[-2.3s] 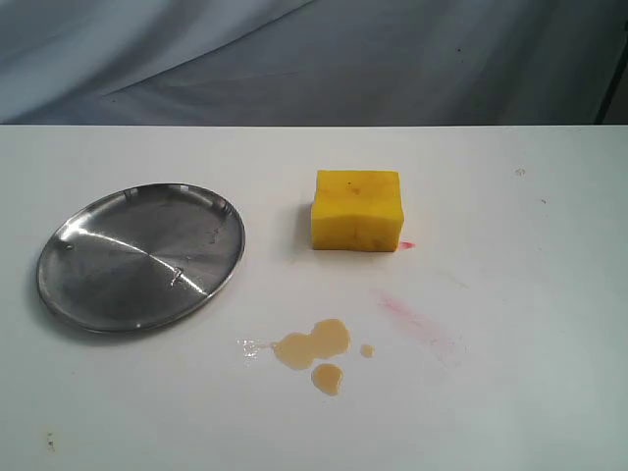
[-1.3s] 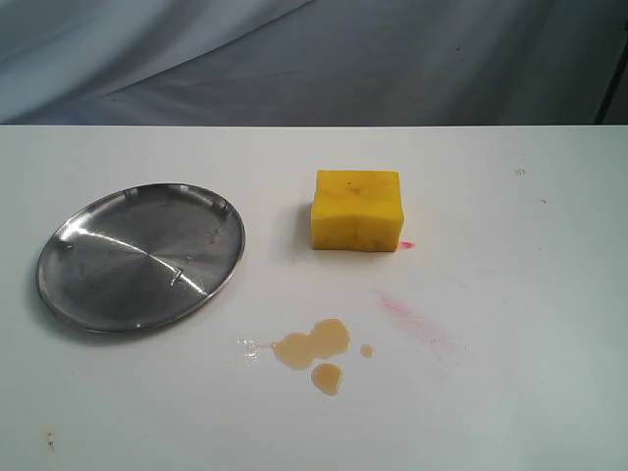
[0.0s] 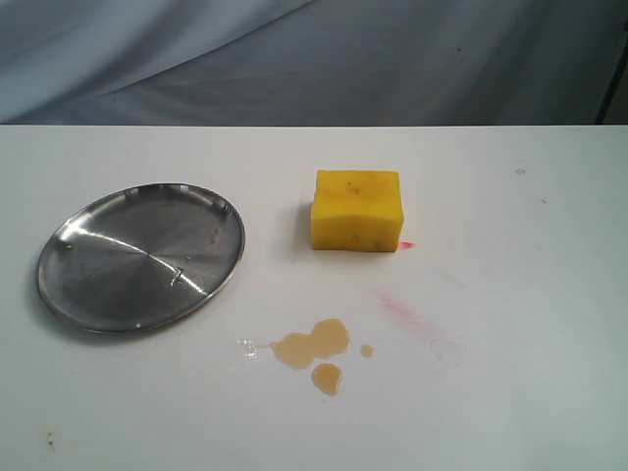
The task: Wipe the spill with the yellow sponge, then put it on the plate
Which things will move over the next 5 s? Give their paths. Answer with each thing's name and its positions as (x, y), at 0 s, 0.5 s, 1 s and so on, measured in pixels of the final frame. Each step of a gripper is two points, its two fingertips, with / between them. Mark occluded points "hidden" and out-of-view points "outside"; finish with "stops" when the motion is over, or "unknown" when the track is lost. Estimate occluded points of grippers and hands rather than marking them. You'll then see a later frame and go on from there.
yellow sponge: (357, 210) (357, 210) (357, 210) (357, 210) (357, 210) (357, 210) (357, 210) (357, 210) (357, 210) (357, 210) (346, 220)
robot's left gripper: outside outside outside outside outside outside (177, 72)/(177, 72) (240, 154)/(283, 146) (300, 175)/(342, 168) (311, 202)/(351, 194) (329, 210)/(331, 210)

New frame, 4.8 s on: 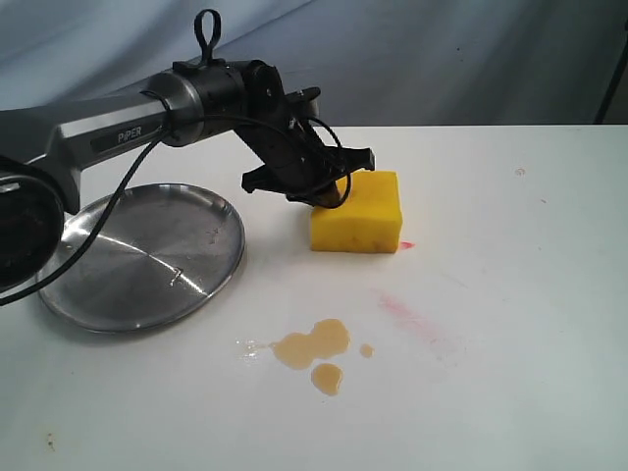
yellow sponge: (356, 211) (331, 233) (323, 270) (315, 307) (310, 339) (322, 346) (352, 335) (338, 317) (330, 339) (348, 359) (380, 348)
robot's left gripper: (330, 203)/(342, 201) (317, 211)/(318, 211) (295, 250)/(297, 250) (258, 315)/(260, 315) (292, 310)/(293, 310) (296, 331)/(298, 331) (340, 323)/(345, 324) (315, 302)/(321, 302) (277, 330)/(282, 331) (325, 336)/(331, 338) (368, 299)/(373, 300)

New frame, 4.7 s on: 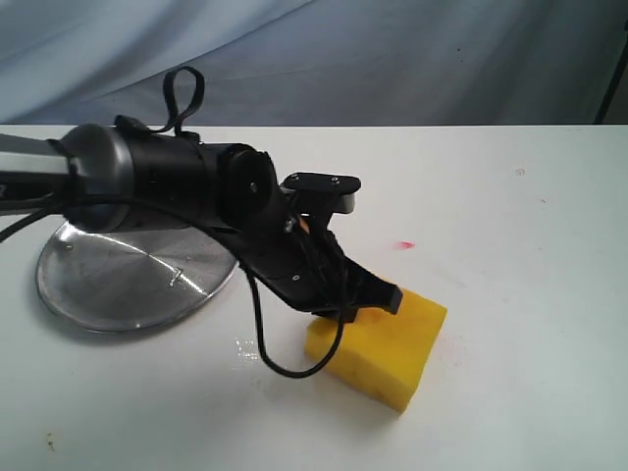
yellow sponge: (377, 344) (382, 350) (387, 355) (391, 360) (387, 317) (359, 284) (368, 282) (396, 288) (395, 300) (342, 340) (307, 354)
robot's left gripper: (354, 317)/(359, 319) (330, 298)/(335, 300) (308, 350)/(313, 352) (364, 330)/(370, 332) (377, 302)/(383, 304) (309, 309)/(314, 312) (286, 308)/(291, 311) (340, 268)/(394, 259) (372, 302)/(385, 300) (322, 336)/(325, 337) (276, 354)/(278, 355)

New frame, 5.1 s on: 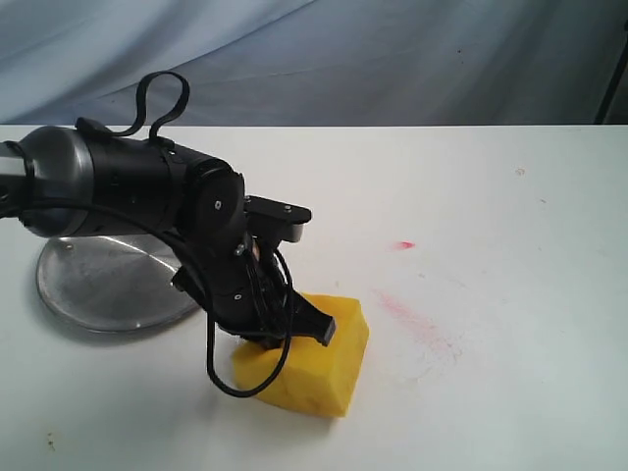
yellow sponge: (302, 354) (325, 246) (235, 201) (155, 227) (156, 257) stops
robot's left gripper: (275, 347)/(278, 348) (304, 247)/(307, 248) (204, 202)/(206, 202) (126, 217)/(130, 217) (110, 220)/(163, 210) (55, 91)/(116, 89) outside outside outside outside outside

